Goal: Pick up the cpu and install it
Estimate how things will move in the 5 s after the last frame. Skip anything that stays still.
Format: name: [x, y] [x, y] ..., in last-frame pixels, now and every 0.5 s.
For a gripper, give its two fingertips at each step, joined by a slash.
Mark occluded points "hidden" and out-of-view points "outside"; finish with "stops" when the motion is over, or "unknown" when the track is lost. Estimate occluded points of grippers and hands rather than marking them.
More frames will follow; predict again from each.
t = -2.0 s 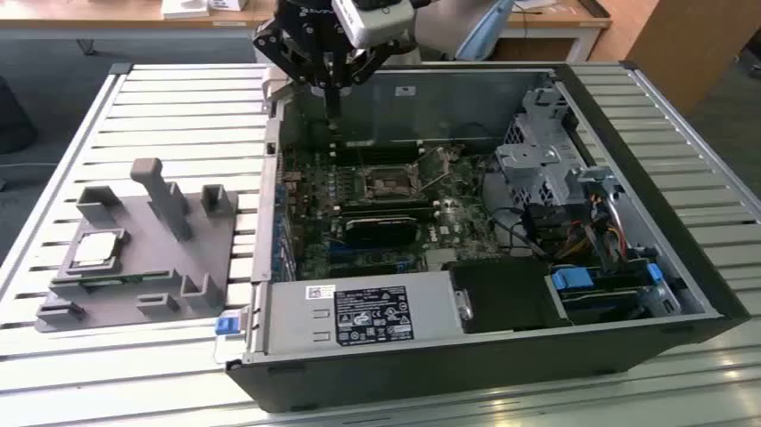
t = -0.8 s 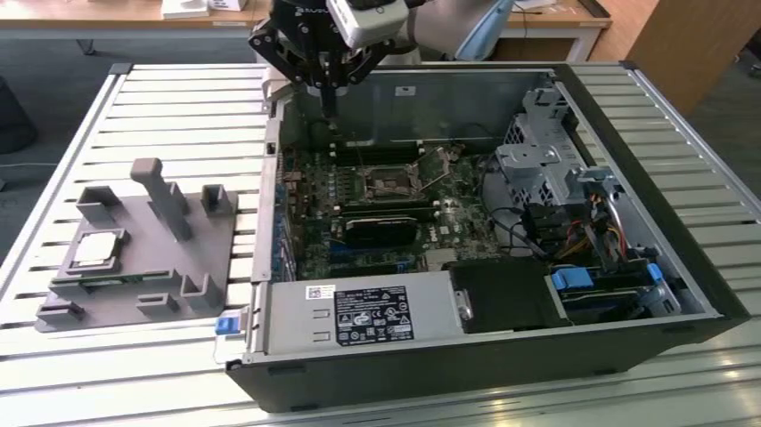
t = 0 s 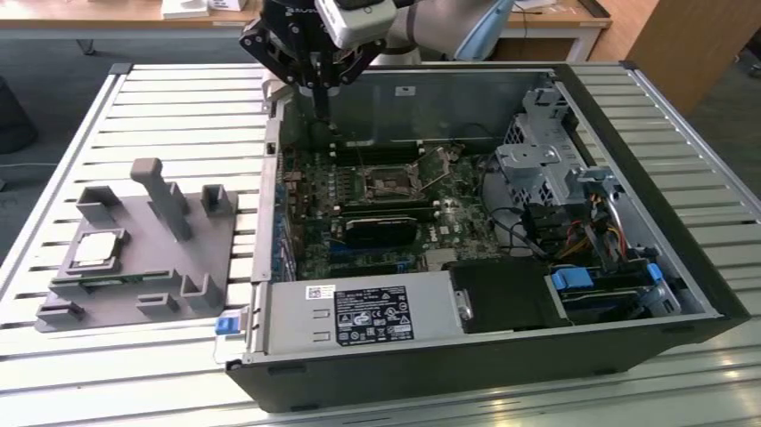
gripper: [325, 127]/[324, 127] [320, 127]/[319, 127] [315, 127]/[315, 127] [311, 128]/[310, 128] [299, 128]/[299, 128] [283, 128]/[282, 128] [270, 129]/[270, 129] [260, 130]/[259, 130] [252, 130]/[251, 130] [244, 131]/[243, 131] [236, 131]/[235, 131]

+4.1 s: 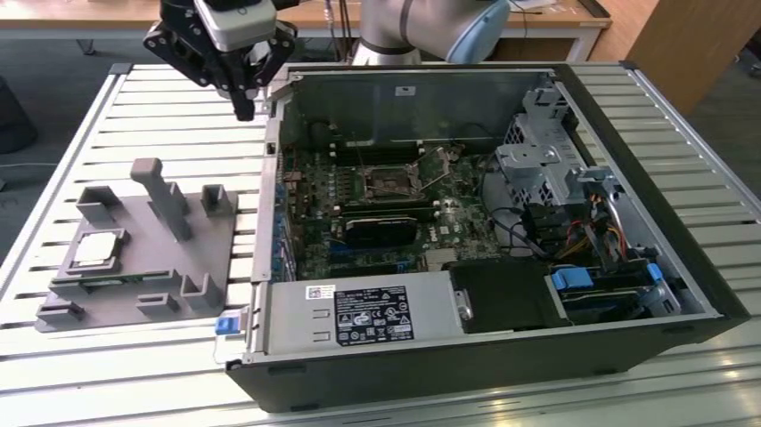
gripper: [250, 130]/[250, 130] [242, 131]/[242, 131] [235, 132]/[234, 132] [227, 132]/[227, 132] [221, 133]/[220, 133] [214, 133]/[214, 133] [208, 134]/[207, 134] [202, 134]/[201, 134] [191, 135]/[190, 135] [170, 137]/[169, 137] [147, 138]/[146, 138]

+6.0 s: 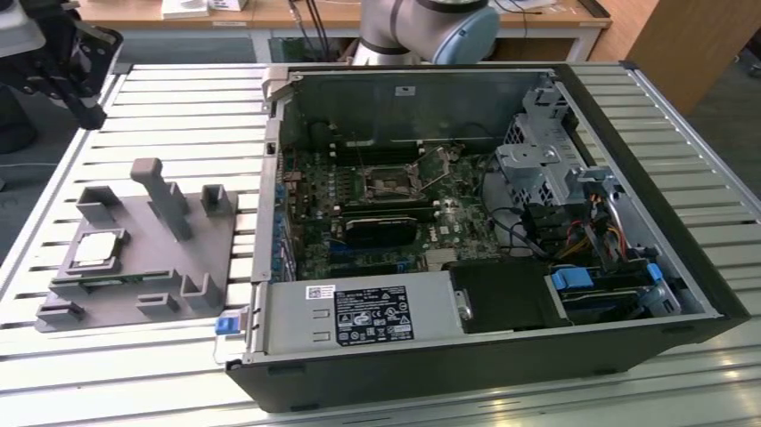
gripper: [100, 141]/[100, 141] [76, 143]/[75, 143] [52, 144]/[51, 144] [28, 146]/[28, 146] [25, 150]/[24, 150] [29, 159]/[28, 159] [30, 170]/[29, 170] [34, 181]/[27, 181] [47, 187]/[20, 188] [59, 190]/[13, 194] [71, 190]/[2, 200]

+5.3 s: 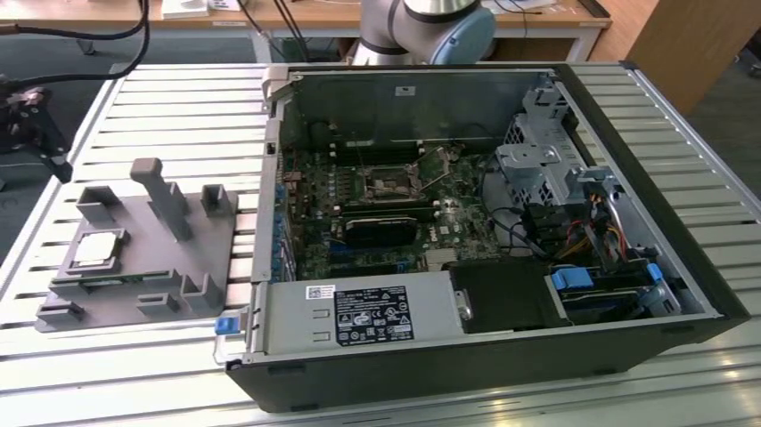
gripper: [71, 194]/[3, 203] [74, 199]/[7, 208] [77, 204]/[11, 213] [80, 209]/[16, 218] [85, 214]/[21, 222] [89, 218]/[26, 227] [93, 223]/[31, 232] [96, 227]/[36, 236] [100, 231]/[41, 240] [104, 235]/[45, 244] [107, 239]/[50, 248]

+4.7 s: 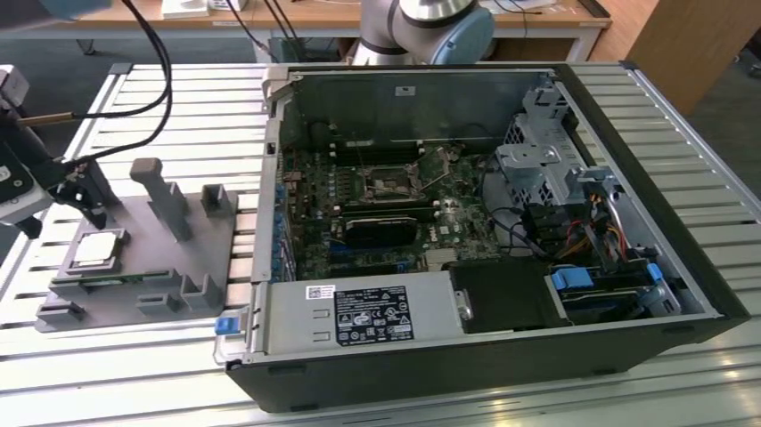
gripper: [105, 237]/[47, 246] [109, 241]/[51, 250] [112, 244]/[55, 254] [115, 248]/[60, 257] [118, 252]/[63, 261] [120, 254]/[66, 264] [123, 256]/[69, 265] [124, 257]/[71, 265] [122, 258]/[75, 265] stops

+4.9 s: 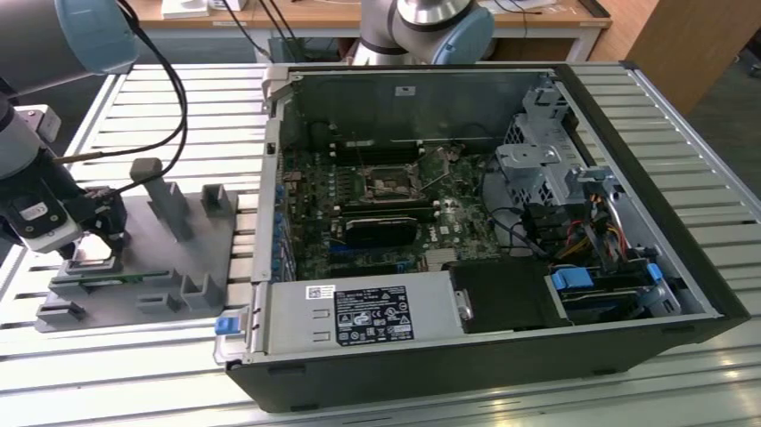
silver square CPU: [96, 248] [96, 248] [96, 247] [95, 247] [90, 242] [82, 235] [73, 226] [64, 218] [56, 209] [47, 199] [38, 189]
gripper: [122, 258]/[76, 265] [119, 259]/[83, 265] [119, 259]/[84, 265] [118, 257]/[82, 263] [114, 253]/[78, 259] [107, 246]/[70, 251] [101, 239]/[63, 244] [93, 231]/[54, 236] [85, 221]/[44, 227] [77, 213]/[35, 219] [69, 203]/[25, 209]

